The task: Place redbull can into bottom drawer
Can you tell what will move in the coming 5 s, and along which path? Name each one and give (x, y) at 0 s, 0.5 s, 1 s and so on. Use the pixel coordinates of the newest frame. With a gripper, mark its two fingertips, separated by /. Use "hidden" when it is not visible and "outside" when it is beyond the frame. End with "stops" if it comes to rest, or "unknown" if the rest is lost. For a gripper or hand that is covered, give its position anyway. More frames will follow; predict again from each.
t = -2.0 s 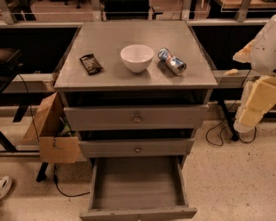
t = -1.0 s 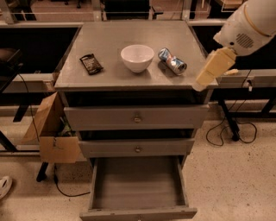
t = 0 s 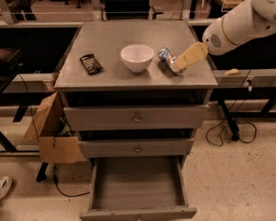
blue and silver Red Bull can: (172, 61) (172, 61) (172, 61) (172, 61) (172, 61) (172, 61) (172, 61) (171, 62) (171, 62) (175, 62) (180, 63)
white gripper with yellow fingers: (173, 69)/(176, 60) (168, 67)/(172, 59) (165, 68)/(168, 60) (159, 68)/(163, 60) (156, 63)/(160, 55) (156, 63)/(160, 55) (156, 63)/(160, 56) (160, 64)/(165, 57) (164, 65)/(169, 57) (169, 66)/(174, 59) (174, 69)/(179, 62)

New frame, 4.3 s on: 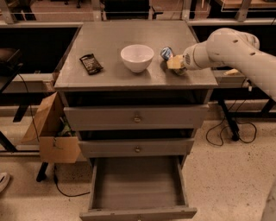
blue and silver Red Bull can: (173, 61) (178, 63) (184, 70) (190, 86) (187, 110) (180, 129) (171, 144) (164, 153) (147, 160) (127, 169) (117, 179)
white gripper with yellow fingers: (167, 65)/(172, 58) (172, 68)/(177, 61) (178, 77)/(184, 69) (184, 94)/(190, 86) (183, 119)/(188, 110) (178, 138)/(182, 130) (171, 151)/(174, 144) (165, 160)/(168, 153) (149, 167)/(153, 160) (129, 177)/(132, 169) (118, 185)/(121, 178)

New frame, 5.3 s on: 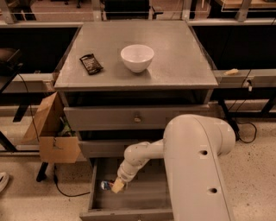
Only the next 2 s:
blue and silver Red Bull can: (113, 186) (112, 189) (111, 188) (114, 188) (117, 196)
white gripper with yellow fingers: (113, 191)/(117, 184) (113, 194)/(116, 187) (111, 193)/(115, 186) (111, 192)/(115, 184) (107, 196)/(112, 186)

